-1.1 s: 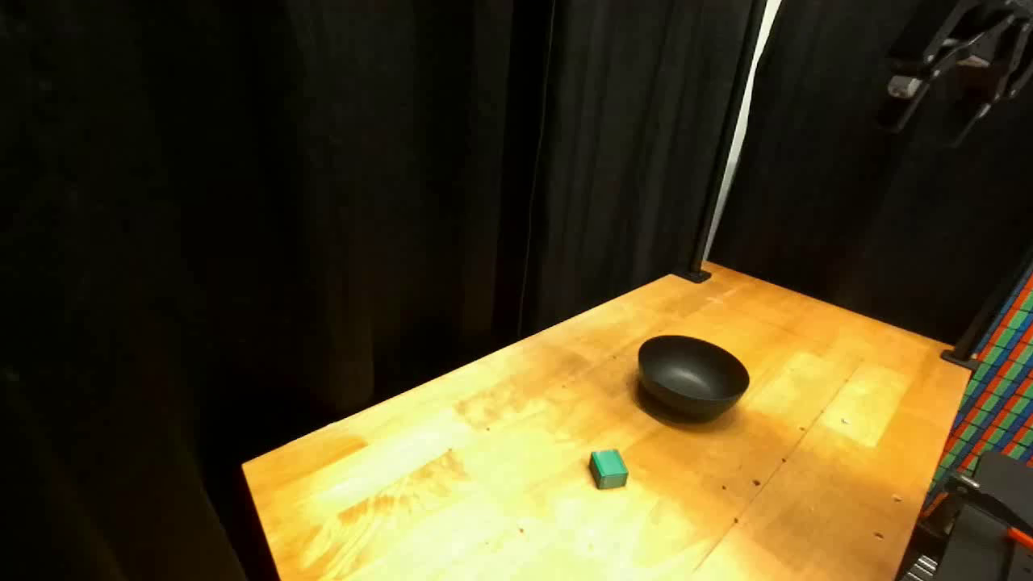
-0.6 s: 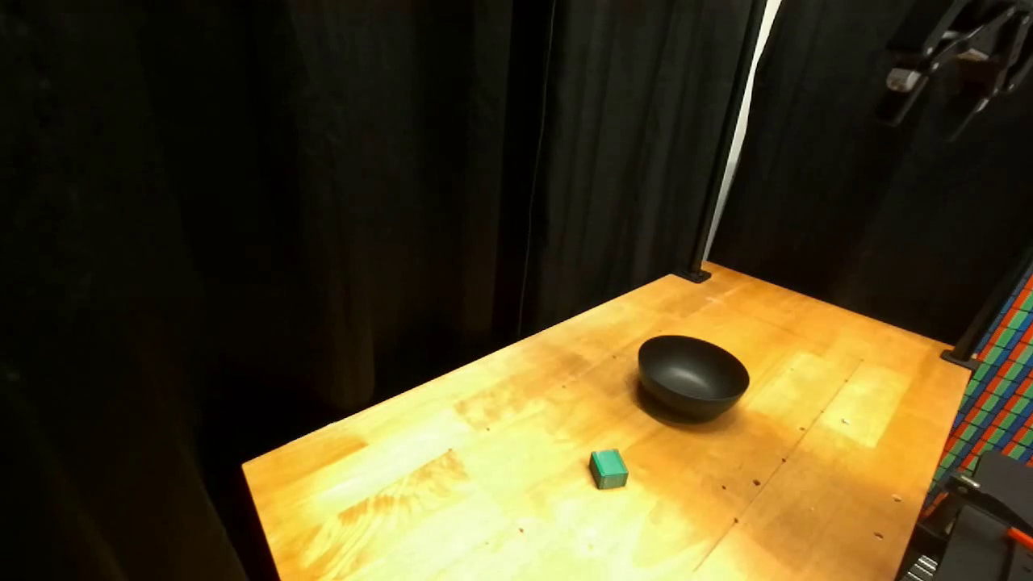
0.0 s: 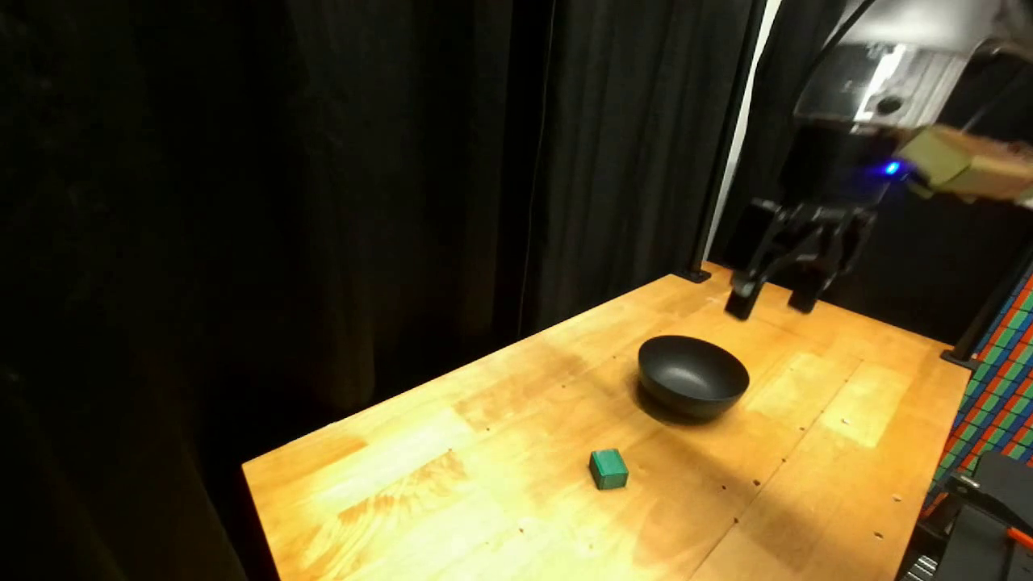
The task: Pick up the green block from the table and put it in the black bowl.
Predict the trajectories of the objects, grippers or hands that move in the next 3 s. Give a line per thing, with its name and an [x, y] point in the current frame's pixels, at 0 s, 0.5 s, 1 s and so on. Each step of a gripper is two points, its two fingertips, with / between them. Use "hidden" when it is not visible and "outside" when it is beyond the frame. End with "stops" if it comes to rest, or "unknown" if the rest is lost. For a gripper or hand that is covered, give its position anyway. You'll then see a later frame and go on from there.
green block: [609, 470] [609, 470] [609, 470] [615, 468] [621, 467] [648, 397] [676, 384]
gripper: [793, 312]/[735, 320] [716, 431]/[656, 447] [671, 476]/[613, 492] [638, 470]/[583, 486] [617, 464]/[592, 473] [655, 390]/[630, 399] [695, 335]/[667, 342]

